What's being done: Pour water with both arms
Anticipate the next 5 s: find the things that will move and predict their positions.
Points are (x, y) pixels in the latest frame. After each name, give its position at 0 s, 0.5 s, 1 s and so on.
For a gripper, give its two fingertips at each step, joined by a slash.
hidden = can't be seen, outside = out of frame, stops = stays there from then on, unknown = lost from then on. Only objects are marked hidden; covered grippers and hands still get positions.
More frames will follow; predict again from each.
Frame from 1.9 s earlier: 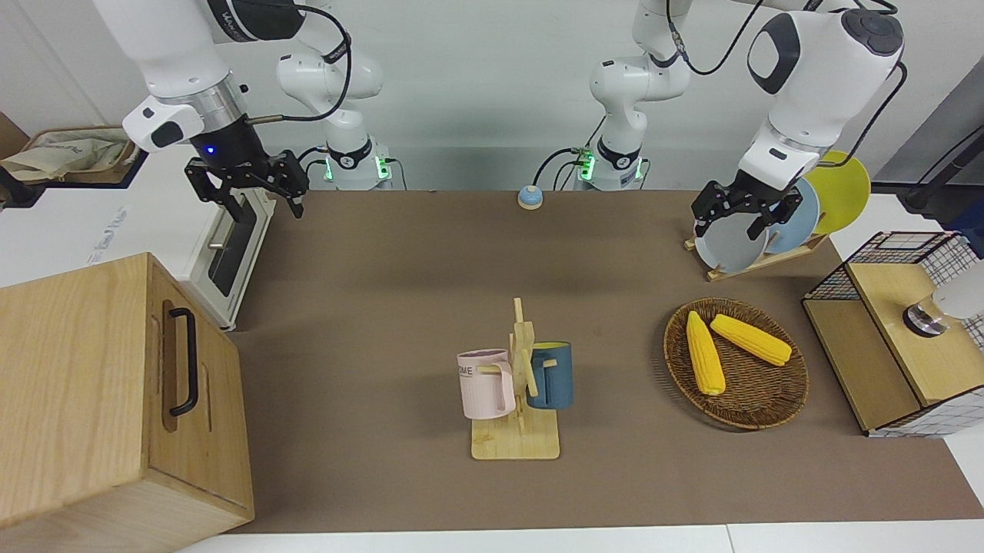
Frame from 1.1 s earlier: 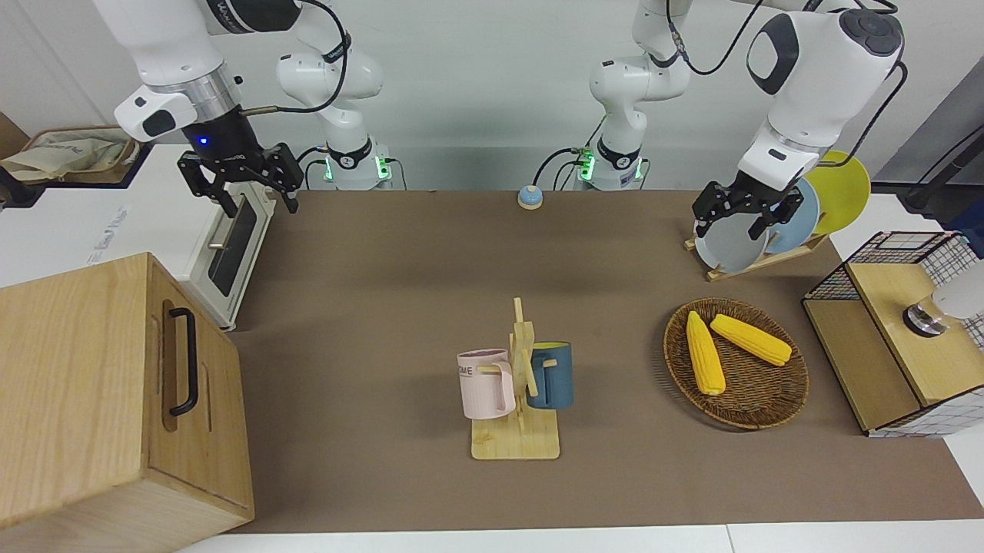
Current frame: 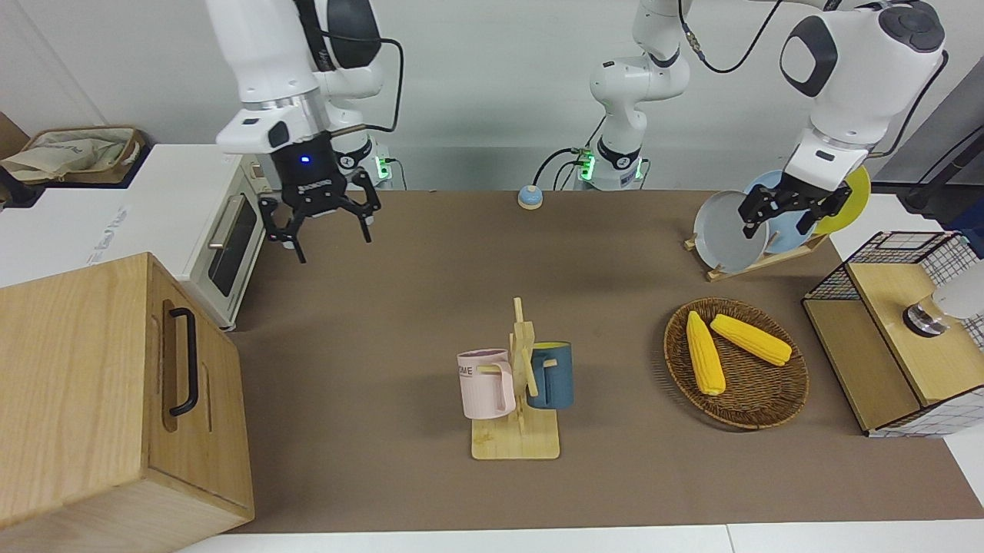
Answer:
left gripper: (303, 261)/(369, 241) (358, 290)/(414, 265) (389, 316)/(437, 288) (410, 334)/(454, 304) (429, 351)/(467, 320) (440, 366)/(473, 335) (446, 376)/(471, 348) (450, 382)/(470, 356) (455, 383)/(470, 361) (461, 381)/(469, 365) (463, 380)/(468, 367)
right gripper: (747, 237)/(801, 233) (814, 239)/(869, 234) (866, 245)/(921, 241) (904, 252)/(959, 251) (927, 266)/(978, 267) (938, 282)/(982, 285) (939, 292)/(982, 299) (938, 301)/(976, 308) (938, 306)/(966, 307) (941, 309)/(959, 302) (942, 310)/(956, 300)

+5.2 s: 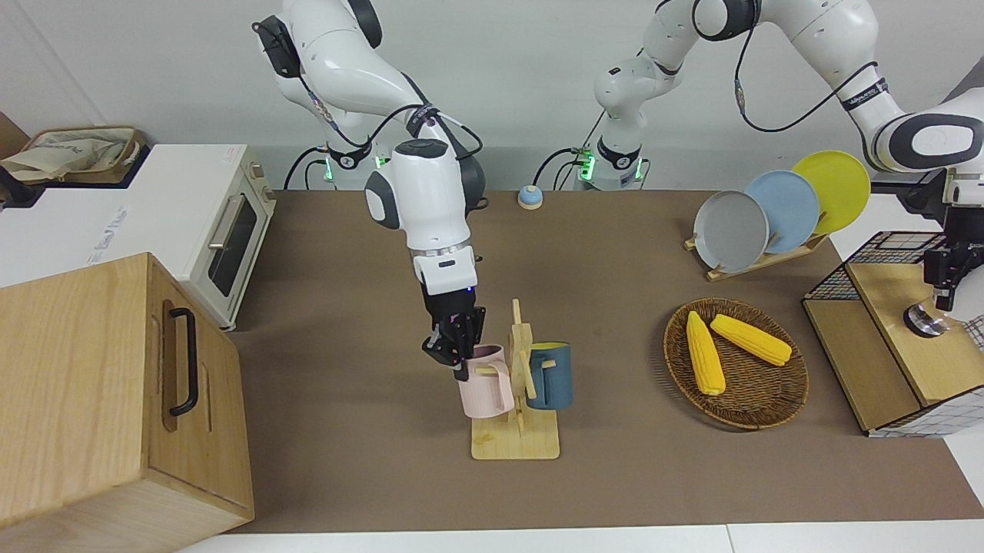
pink mug: (484, 381) (481, 378) (479, 379) (476, 380) (473, 381) (469, 383) (460, 383) (440, 380) (373, 361) (342, 305) (354, 250)
white bottle with shiny base: (953, 300) (953, 300) (955, 299) (958, 297) (962, 289) (961, 272) (954, 257) (944, 248) (926, 234) (897, 224) (821, 222)
left gripper: (461, 381)/(467, 367) (458, 381)/(465, 367) (455, 383)/(462, 368) (451, 384)/(459, 369) (448, 386)/(456, 370) (444, 386)/(452, 371) (435, 386)/(443, 371) (414, 383)/(421, 368) (348, 365)/(356, 349) (318, 309)/(326, 296) (329, 252)/(340, 243)
right gripper: (942, 310)/(956, 300) (942, 310)/(956, 300) (945, 309)/(959, 299) (949, 307)/(963, 297) (956, 300)/(968, 289) (956, 285)/(968, 274) (951, 271)/(961, 258) (939, 262)/(950, 248) (913, 250)/(926, 234) (867, 244)/(892, 228) (790, 239)/(818, 228)

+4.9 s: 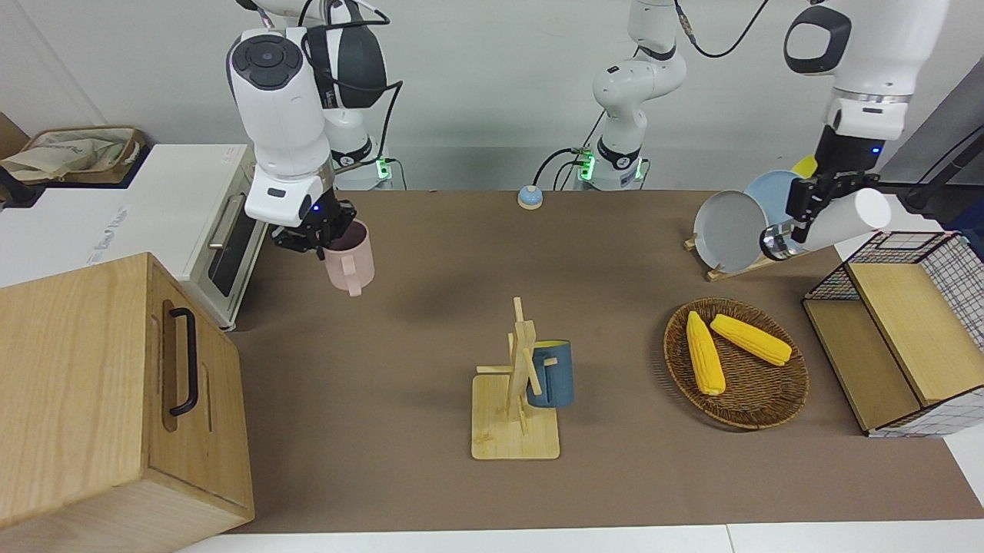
pink mug: (347, 257) (396, 212) (474, 190) (534, 190) (569, 209) (583, 229) (595, 248) (606, 266) (606, 269) stops
white bottle with shiny base: (829, 224) (769, 210) (727, 211) (711, 212) (706, 213) (703, 214) (701, 215) stops
left gripper: (323, 258)/(334, 249) (370, 212)/(382, 202) (450, 187)/(462, 176) (510, 186)/(522, 175) (547, 203)/(559, 194) (564, 222)/(576, 214) (578, 241)/(589, 234) (590, 258)/(601, 252) (588, 261)/(600, 255) (586, 264)/(598, 258) (569, 261)/(602, 257)
right gripper: (798, 241)/(826, 229) (739, 227)/(769, 220) (697, 224)/(730, 220) (682, 224)/(718, 221) (677, 226)/(713, 223) (675, 226)/(710, 223) stops

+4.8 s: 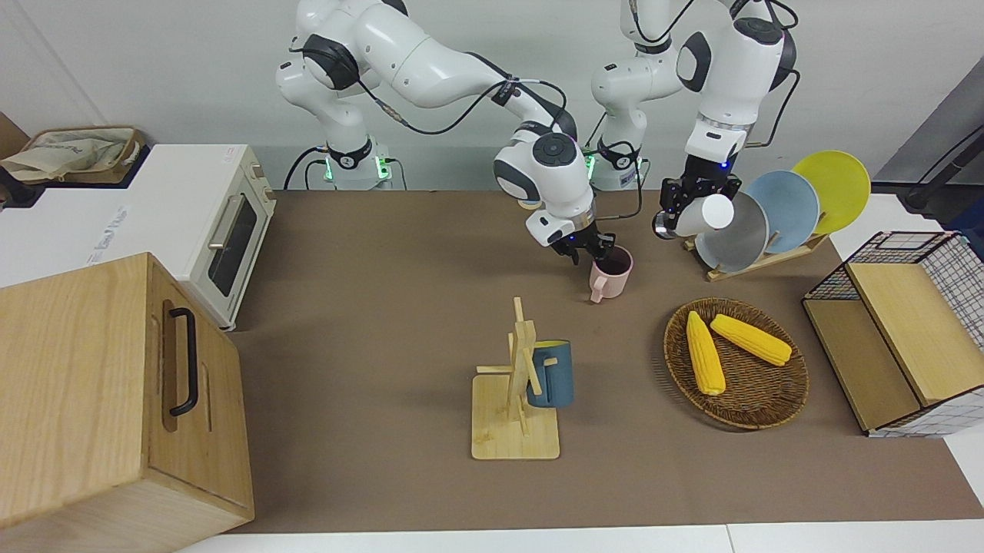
white bottle with shiny base: (696, 217) (694, 218) (688, 217) (673, 214) (650, 209) (631, 211) (619, 217) stops
left gripper: (575, 264)/(603, 258) (561, 257)/(601, 255) (522, 256)/(570, 255) (425, 261)/(477, 255) (330, 252)/(388, 245) (269, 227)/(329, 222) (243, 201)/(304, 198) (248, 200)/(309, 197) stops
right gripper: (669, 229)/(704, 226) (666, 229)/(701, 227) (661, 228)/(696, 227) (648, 224)/(683, 223) (627, 217)/(663, 216) (610, 215)/(646, 214) (600, 217)/(635, 216) (600, 219)/(635, 216) (602, 215)/(637, 212) stops

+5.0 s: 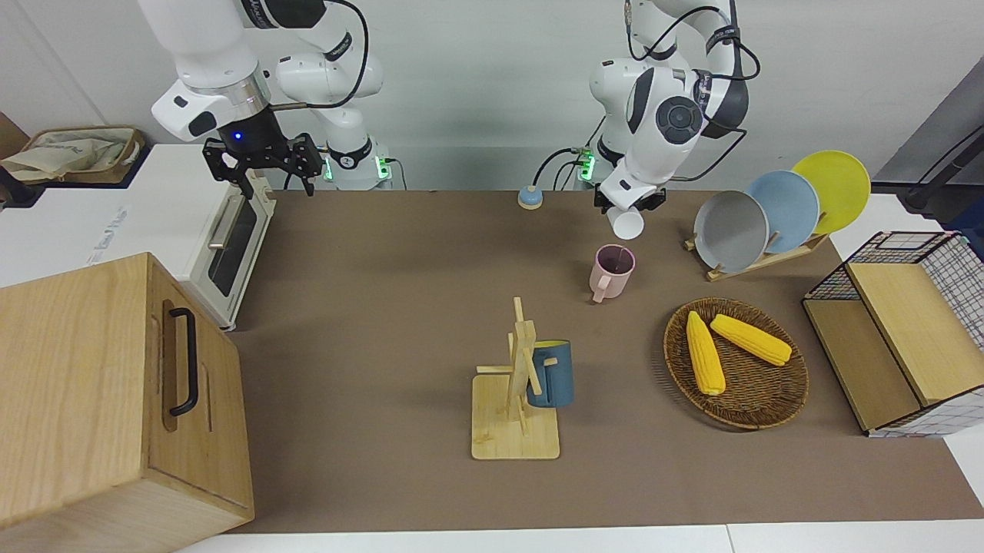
white bottle with shiny base: (624, 217) (624, 217) (625, 220) (623, 220) (623, 220) (624, 223) (637, 221) (662, 218) (738, 209) (841, 207) (913, 223)
right gripper: (604, 212)/(640, 210) (604, 214)/(640, 212) (605, 215)/(641, 214) (603, 217)/(638, 215) (603, 217)/(638, 215) (604, 222)/(640, 219) (615, 225)/(650, 222) (638, 227)/(673, 223) (710, 224)/(745, 217) (810, 225)/(843, 211) (883, 243)/(913, 226)

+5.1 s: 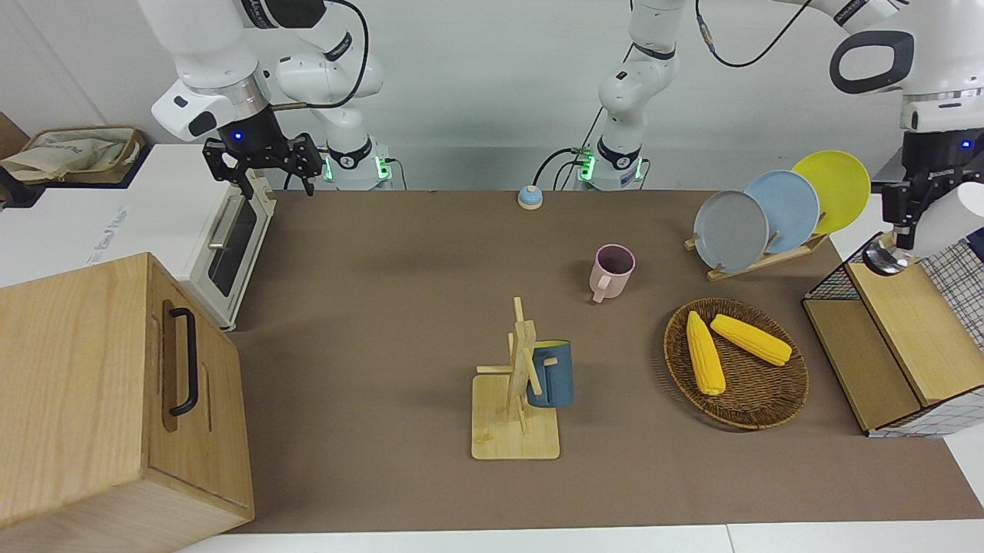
white bottle with shiny base: (932, 227) (948, 248) (962, 266) (963, 276) (965, 286) (961, 291) stops
right gripper: (903, 247)/(932, 230) (929, 259)/(951, 246) (952, 279)/(968, 266) (952, 288)/(969, 276) (953, 296)/(970, 285) (950, 300)/(966, 289) (947, 303)/(962, 292) (946, 304)/(961, 293) (935, 300)/(975, 304) (922, 281)/(979, 277) (906, 250)/(961, 247)

